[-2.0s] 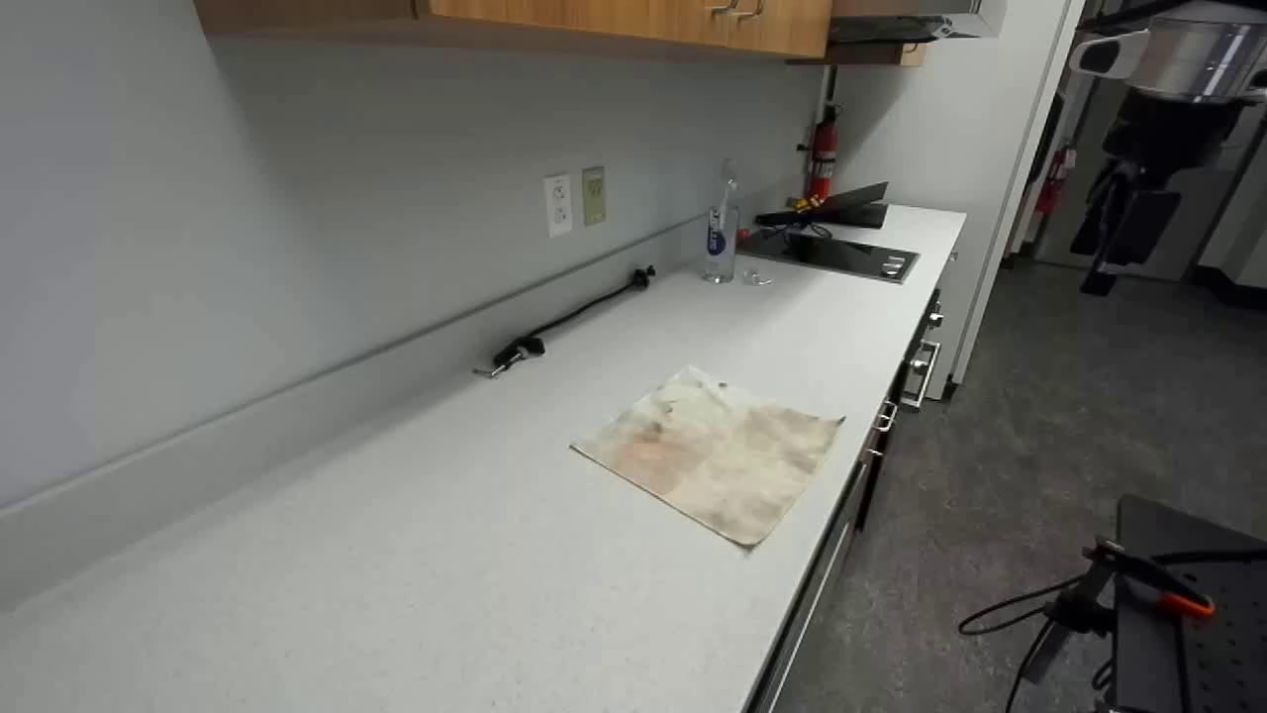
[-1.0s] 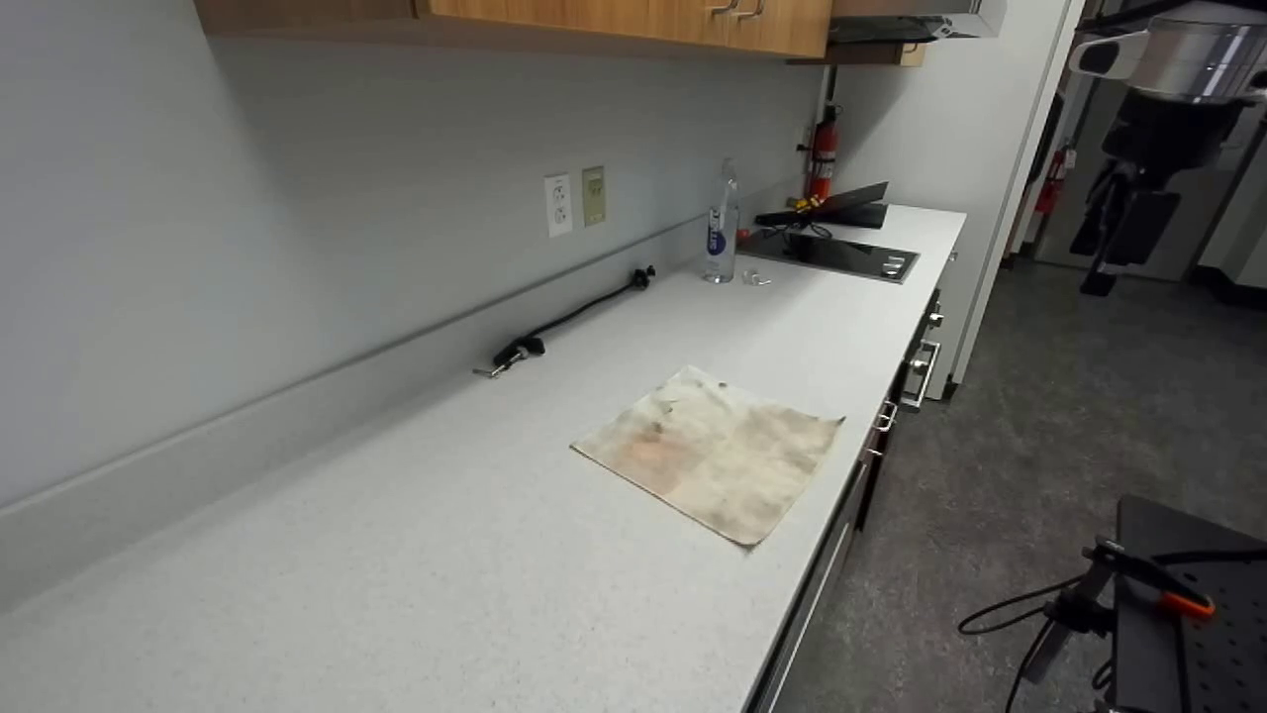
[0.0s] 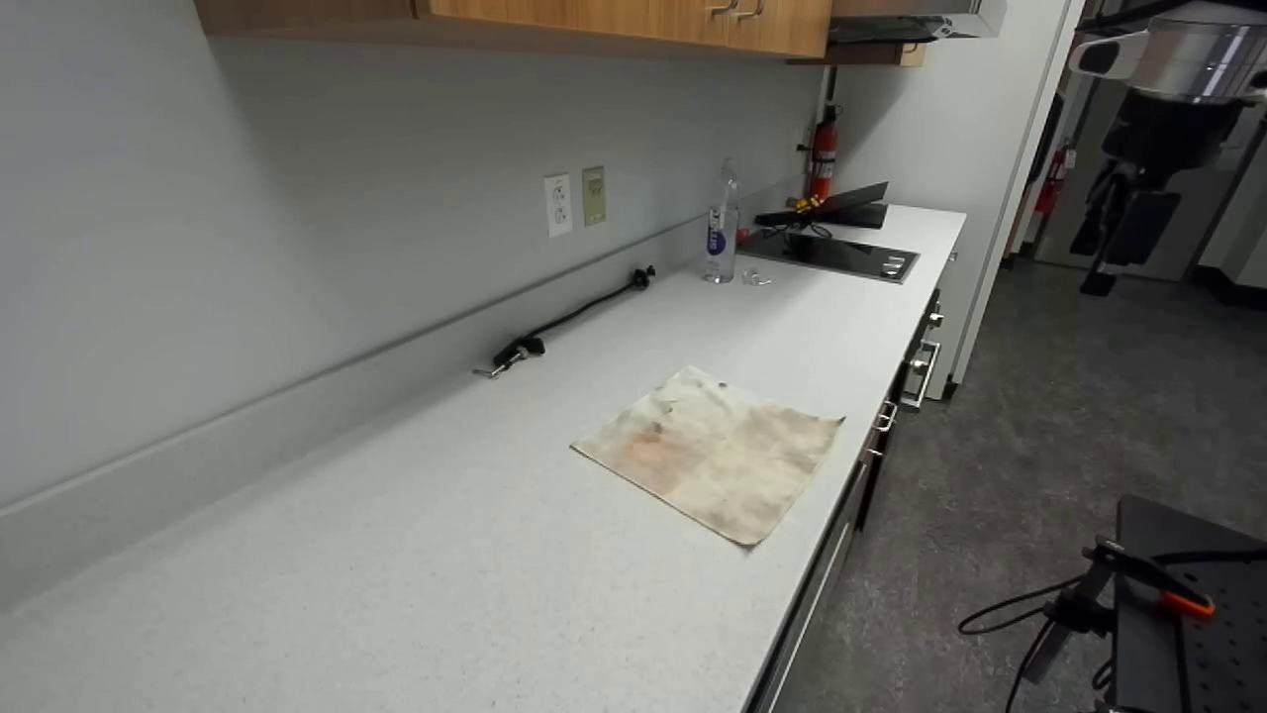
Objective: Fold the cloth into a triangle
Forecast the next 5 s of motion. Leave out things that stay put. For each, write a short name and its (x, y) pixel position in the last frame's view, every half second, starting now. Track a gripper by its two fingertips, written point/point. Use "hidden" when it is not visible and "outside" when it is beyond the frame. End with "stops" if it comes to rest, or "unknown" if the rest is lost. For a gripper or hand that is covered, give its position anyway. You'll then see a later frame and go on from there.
gripper: (1082, 250)/(1092, 288) (1082, 250)/(1092, 288) (1016, 225)/(1014, 256) (979, 233)/(972, 262) (953, 245)/(947, 277) (855, 270)/(837, 298) (847, 269)/(828, 297) (831, 282)/(811, 309) (771, 281)/(747, 305) (740, 324)/(715, 347) (718, 326)/(692, 349)

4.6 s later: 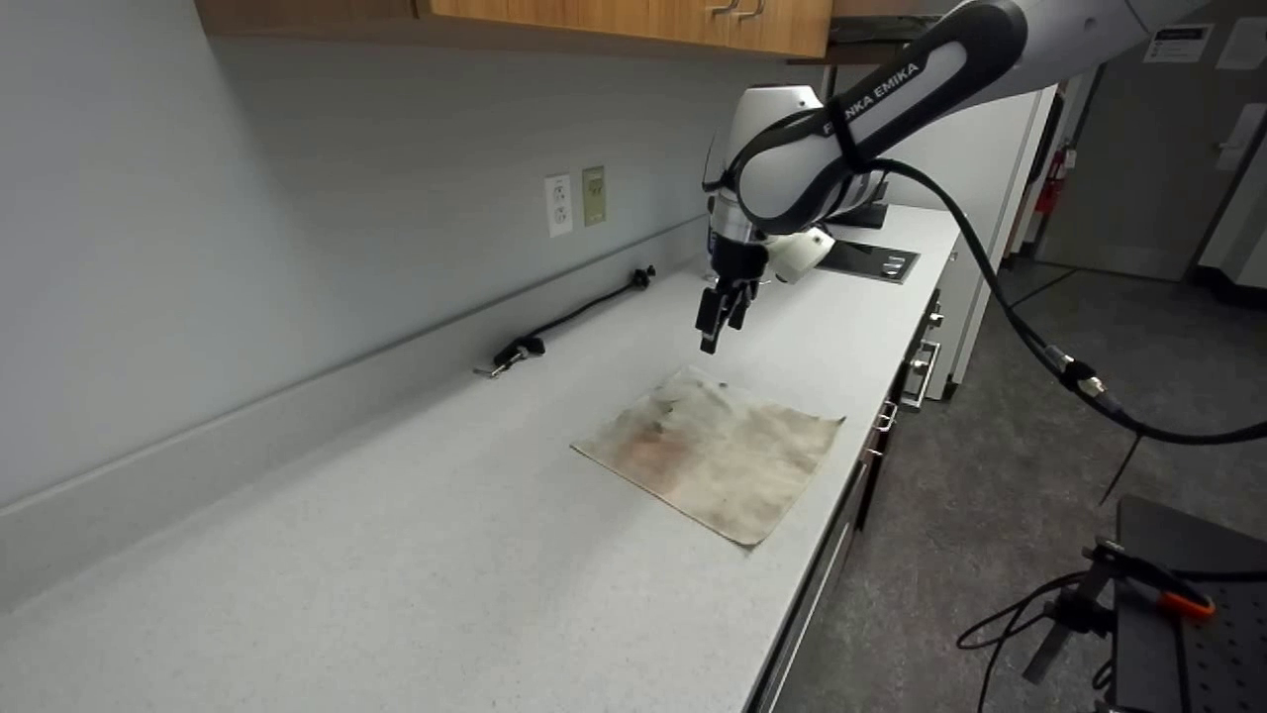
gripper: (735, 327)/(710, 350) (716, 328)/(690, 351) (716, 333)/(691, 356) (717, 348)/(697, 375) (711, 361)/(695, 388) (704, 366)/(690, 392) (698, 365)/(685, 389) (697, 368)/(683, 392) (693, 370)/(683, 387) (685, 376)/(683, 380) (684, 371)/(683, 372)

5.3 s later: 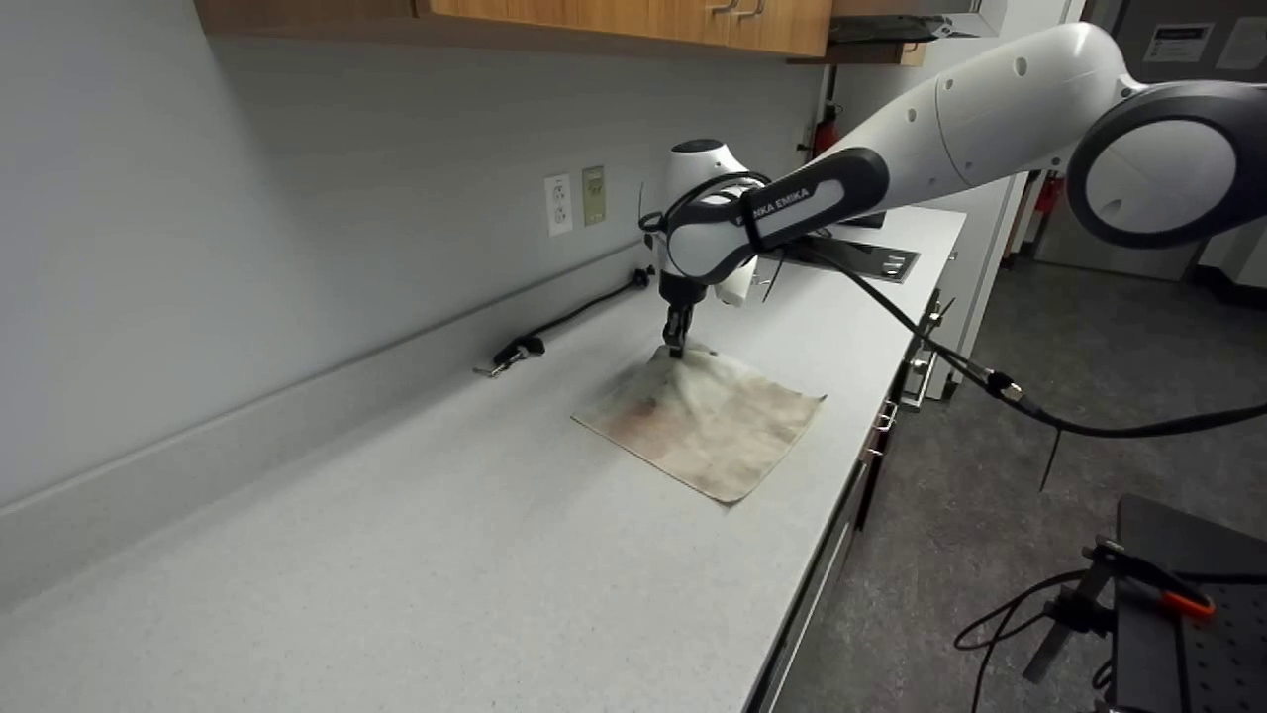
gripper: (678, 354)/(678, 355) (670, 341)/(670, 342) (693, 378)/(692, 380) (704, 400)/(704, 402) (695, 421)/(694, 422) (704, 439)/(704, 440) (702, 441)/(702, 442) (701, 435)/(701, 437) (708, 444)/(708, 445) (705, 437)/(704, 444) (708, 424)/(706, 455)

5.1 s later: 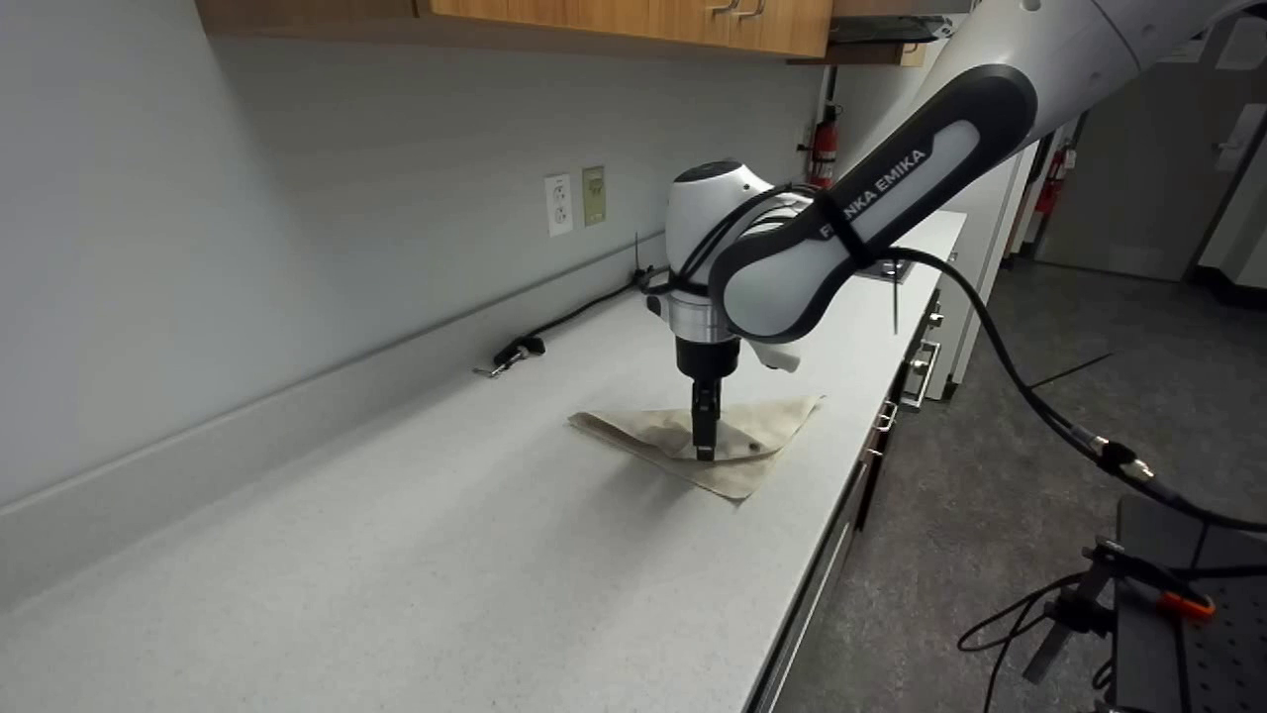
gripper: (708, 422)/(706, 457) (712, 423)/(710, 465) (725, 446)/(726, 491) (733, 455)/(740, 501) (726, 475)/(735, 518) (727, 482)/(731, 521) (725, 484)/(729, 523) (733, 487)/(737, 524) (753, 458)/(759, 492) (764, 398)/(761, 428) (788, 374)/(780, 402)

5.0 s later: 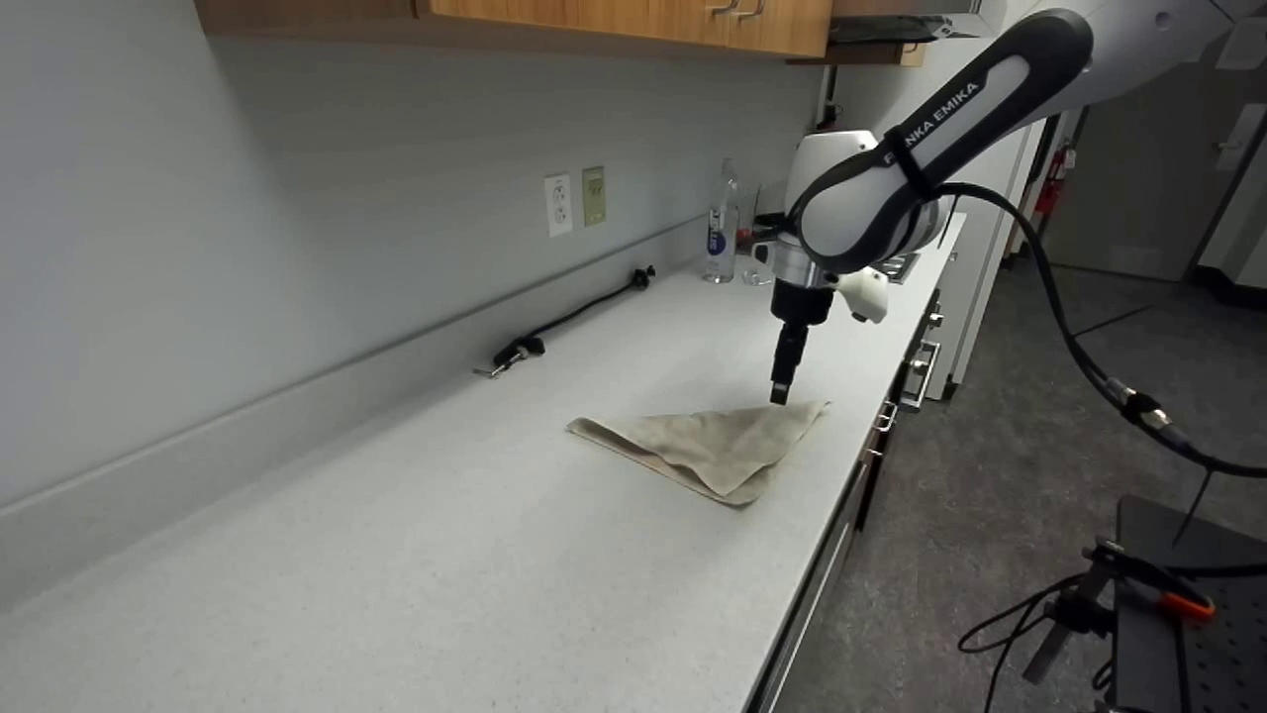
stained beige cloth: (709, 446) (709, 446) (709, 446) (709, 446) (710, 444) (719, 440) (735, 428) (734, 424) (727, 427) (717, 434) (710, 437)
gripper: (788, 374)/(780, 402) (804, 380)/(795, 407) (807, 392)/(798, 419) (813, 396)/(804, 422) (810, 405)/(805, 421) (807, 407)/(806, 409) (816, 371)/(816, 372) (770, 354)/(769, 355) (715, 369)/(715, 371) (683, 393)/(683, 395) (662, 397)/(663, 411)

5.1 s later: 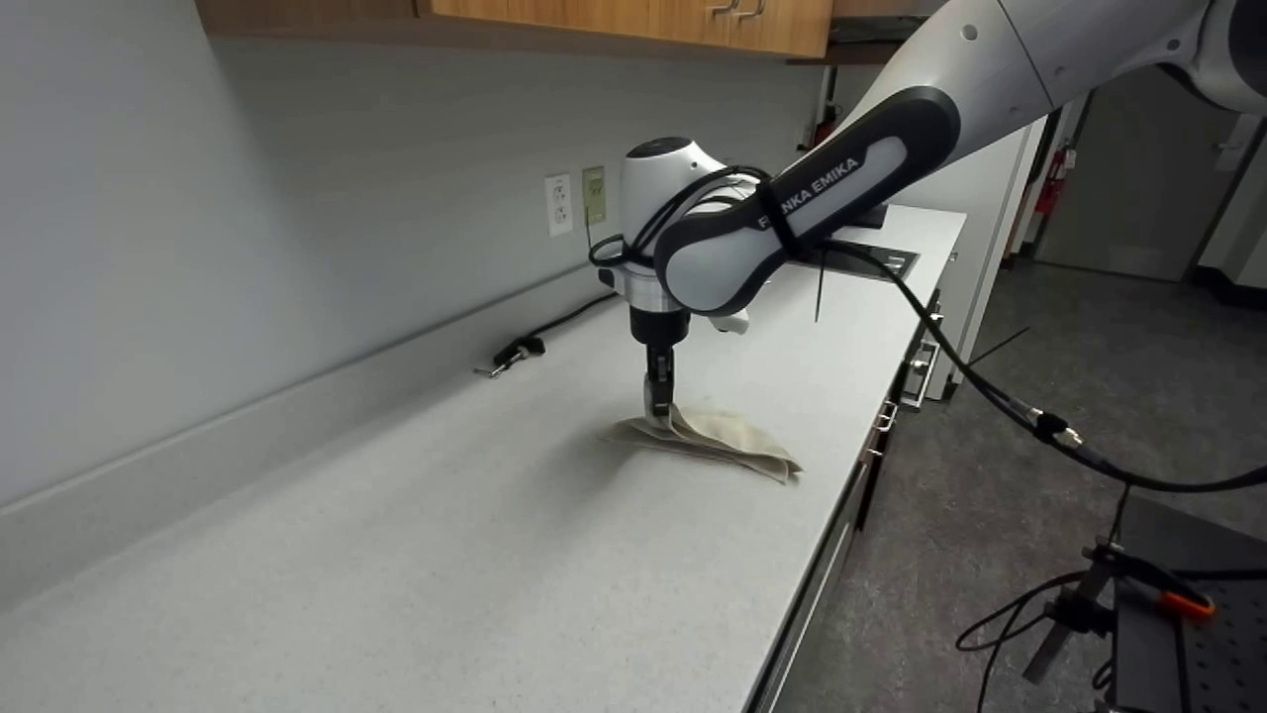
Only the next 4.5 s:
gripper: (660, 394)/(662, 412) (649, 372)/(653, 411) (642, 335)/(643, 375) (677, 312)/(676, 348) (723, 315)/(721, 351) (765, 330)/(767, 368) stops

